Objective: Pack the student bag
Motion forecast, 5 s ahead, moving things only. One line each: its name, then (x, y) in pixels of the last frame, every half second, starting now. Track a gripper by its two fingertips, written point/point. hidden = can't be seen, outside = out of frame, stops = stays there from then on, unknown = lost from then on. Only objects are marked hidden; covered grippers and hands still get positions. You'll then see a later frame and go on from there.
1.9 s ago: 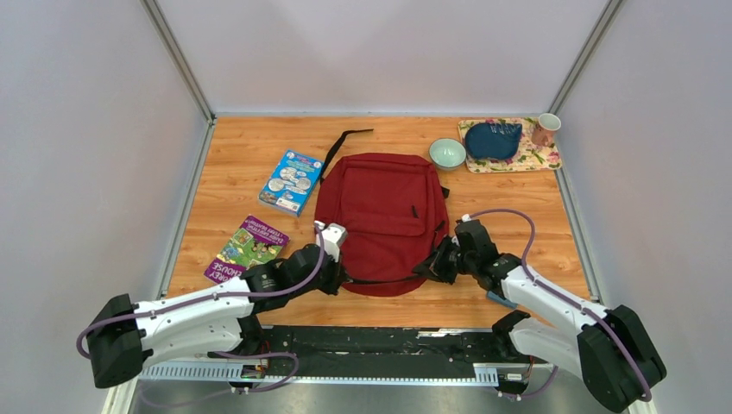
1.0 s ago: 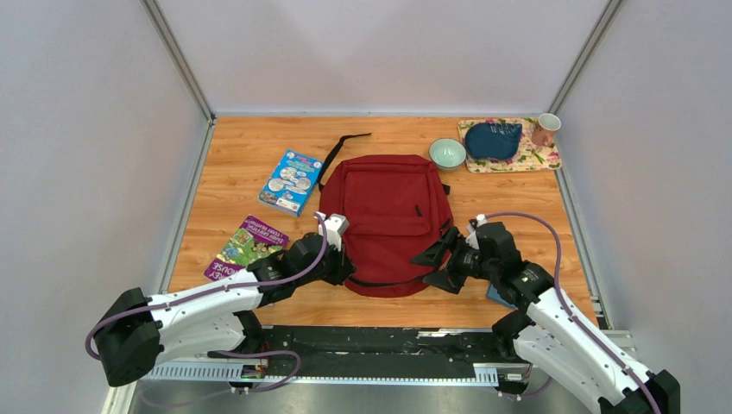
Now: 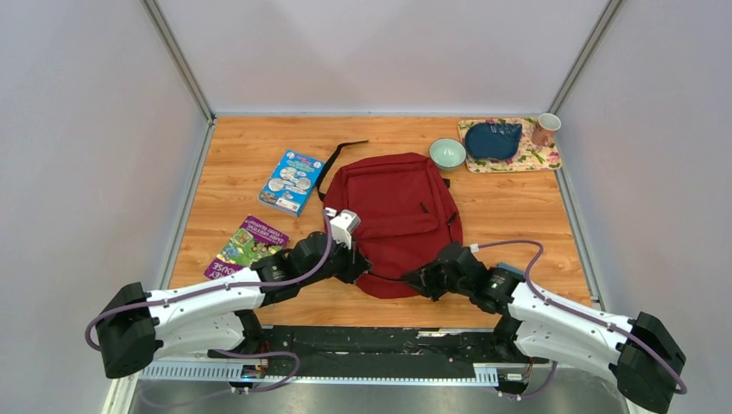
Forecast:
purple book: (247, 250) (247, 250) (247, 250) (248, 251) (254, 256) (254, 257) (257, 255) (264, 249) (270, 244) (278, 239) (304, 213)
yellow and brown book: hidden (255, 269) (255, 269) (255, 269) (255, 269) (255, 269) (255, 269) (257, 268) (262, 264) (266, 261) (268, 261)
robot's left gripper: (371, 264)/(371, 264) (343, 255)/(343, 255) (310, 240)/(332, 245) (273, 229)/(301, 228) (235, 255)/(259, 240) (209, 271)/(231, 248) (213, 283)/(232, 259) (229, 272)/(246, 251) (237, 264)/(253, 248) (242, 260)/(259, 243) (238, 229)/(255, 213)
robot's right gripper: (404, 275)/(405, 279) (412, 279)/(412, 279) (401, 251)/(417, 260) (386, 243)/(407, 245) (326, 233)/(345, 230) (305, 231)/(323, 226) (305, 237)/(323, 232) (292, 237)/(309, 234) (293, 236)/(302, 237) (299, 227)/(303, 227) (325, 206)/(328, 207)

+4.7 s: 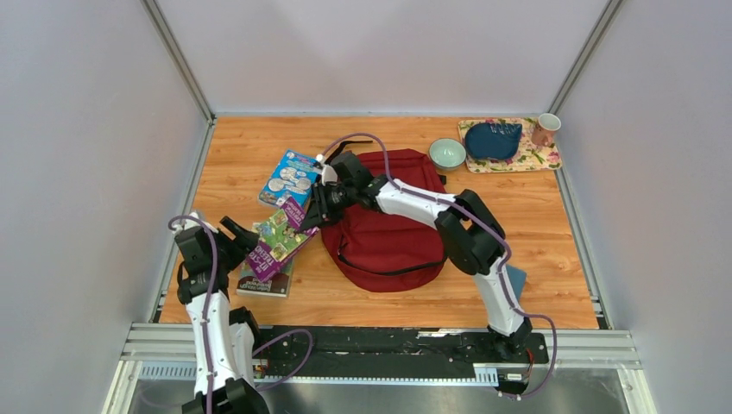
purple book: (280, 238) (315, 200) (325, 202) (331, 209) (335, 215) (336, 220) (339, 226) (344, 234) (347, 236) (351, 237) (400, 226)
robot's left gripper: (239, 253)/(257, 236) (258, 224)/(270, 210) (297, 225)/(301, 214) (306, 226)/(307, 214) (310, 217)/(308, 207) (316, 224)/(314, 216) (318, 228)/(318, 225) (324, 226)/(323, 224) (330, 229)/(329, 227) (330, 230)/(329, 228) (322, 212)/(330, 211)
robot's right gripper: (305, 225)/(308, 226) (340, 199)/(343, 201) (361, 199)/(363, 201) (364, 205)/(366, 207) (366, 221)/(367, 223) (366, 220)/(368, 222) (366, 230)/(374, 234) (366, 230)/(374, 233) (367, 229)/(368, 230) (369, 235)/(370, 236) (405, 222)/(409, 223)

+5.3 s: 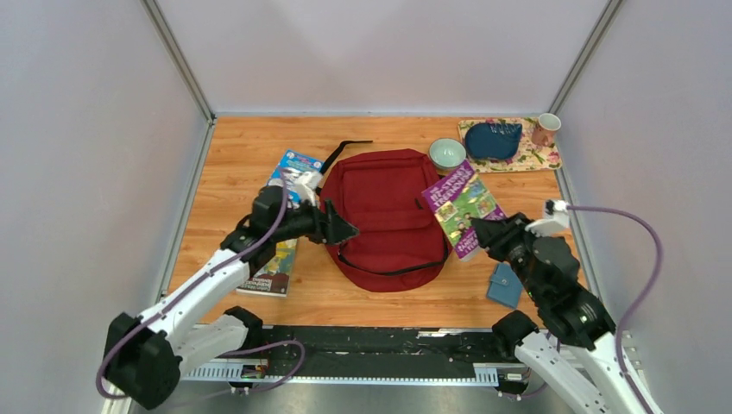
purple book: (464, 209) (515, 225) (517, 230) (514, 230) (509, 231) (506, 232) (493, 233) (467, 250) (428, 249) hidden hidden
robot's left gripper: (343, 227)/(358, 231) (400, 249)/(411, 268) (401, 252)/(410, 272) (406, 253)/(415, 270) (411, 259)/(416, 268) (412, 263)/(412, 263) (409, 204)/(409, 204) (412, 183)/(412, 183) (416, 186)/(416, 186) stops
robot's right gripper: (473, 221)/(478, 223) (520, 237)/(525, 241) (521, 241)/(526, 245) (517, 241)/(522, 245) (513, 241)/(518, 245) (511, 241)/(517, 245) (498, 243)/(503, 246) (483, 256)/(487, 260) (441, 254)/(444, 258) (426, 232)/(429, 237) (412, 217)/(413, 221)

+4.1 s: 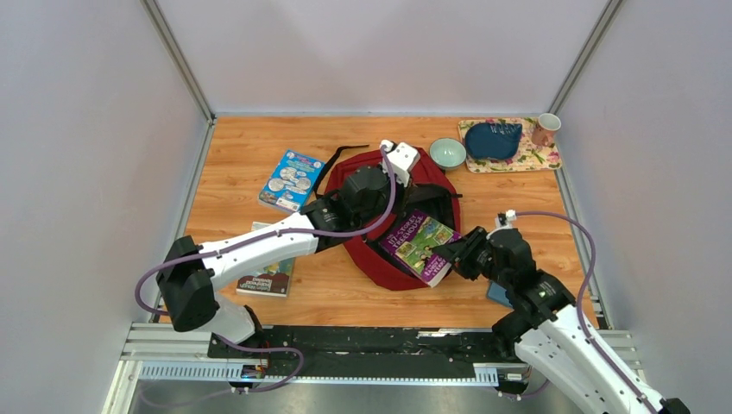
purple book: (421, 246) hidden hidden hidden hidden hidden hidden hidden (391, 202) hidden hidden
robot's left gripper: (416, 187)/(416, 187) (416, 188)/(416, 188) (420, 191)/(420, 191) (417, 198)/(417, 198) (413, 201)/(413, 201) (411, 202)/(411, 202) (411, 204)/(411, 204) (409, 206)/(409, 206) (402, 205)/(402, 205) (388, 225)/(406, 238) (280, 220)/(309, 220)
robot's right gripper: (435, 250)/(439, 254) (425, 226)/(427, 230) (405, 215)/(407, 219) (395, 206)/(399, 216) (383, 210)/(396, 229) (385, 228)/(400, 245) (372, 227)/(378, 236) (381, 225)/(393, 236) (410, 245)/(431, 246) (457, 229)/(480, 234) (399, 232)/(420, 233)

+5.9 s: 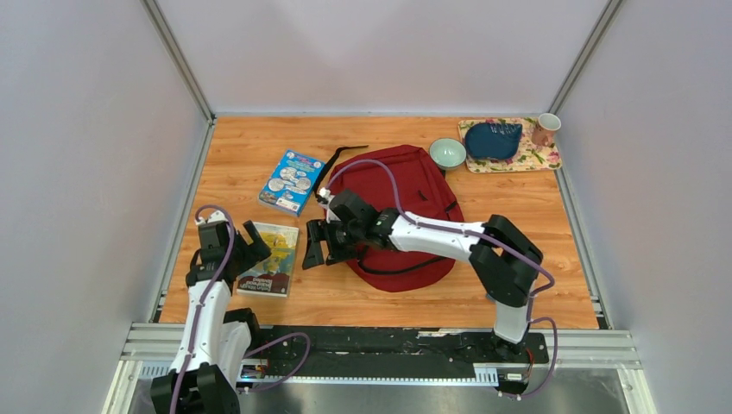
yellow and brown book: (268, 261) (279, 256) (288, 251) (292, 244) (298, 216) (322, 201) (338, 208) (344, 214) (351, 219) (350, 226) (348, 228)
robot's left gripper: (242, 265)/(267, 249) (261, 270)/(282, 257) (274, 265)/(283, 259) (280, 254)/(280, 254) (285, 225)/(285, 225) (304, 210)/(304, 210) (320, 216)/(320, 216) (324, 218)/(330, 220) (329, 215)/(333, 215) (335, 212)/(333, 215) (337, 216)/(337, 217)
robot's right gripper: (305, 265)/(326, 261) (300, 265)/(323, 263) (301, 261)/(319, 261) (303, 260)/(324, 259) (326, 226)/(349, 224) (342, 217)/(361, 214) (341, 219)/(357, 217) (349, 226)/(352, 225) (352, 225)/(353, 225) (350, 232)/(351, 231) (348, 232)/(349, 231)

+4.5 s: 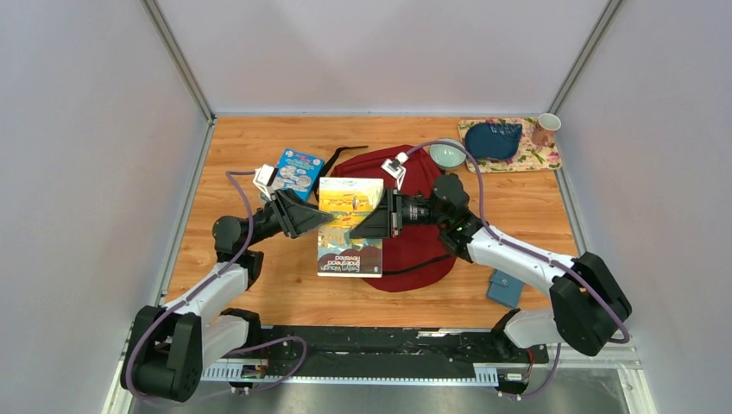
yellow and brown book: (350, 226) (348, 228) (333, 218) (319, 205) (320, 201) (321, 198) (336, 198) (364, 198) (425, 199) (458, 210) (463, 210)
robot's left gripper: (336, 213)/(333, 215) (337, 216)/(337, 216) (322, 208)/(323, 208) (306, 204)/(307, 203) (310, 198)/(310, 197) (311, 196)/(311, 195) (312, 201)/(311, 198) (315, 211)/(328, 209) (311, 229)/(328, 229) (303, 247)/(322, 247) (286, 254)/(308, 251)
robot's right gripper: (350, 232)/(350, 232) (348, 231)/(349, 229) (387, 220)/(405, 223) (379, 243)/(392, 250) (352, 230)/(361, 240) (337, 213)/(342, 223) (334, 216)/(335, 218) (368, 214)/(370, 215) (433, 214)/(437, 216) (457, 234)/(462, 235) (461, 236)/(466, 238)

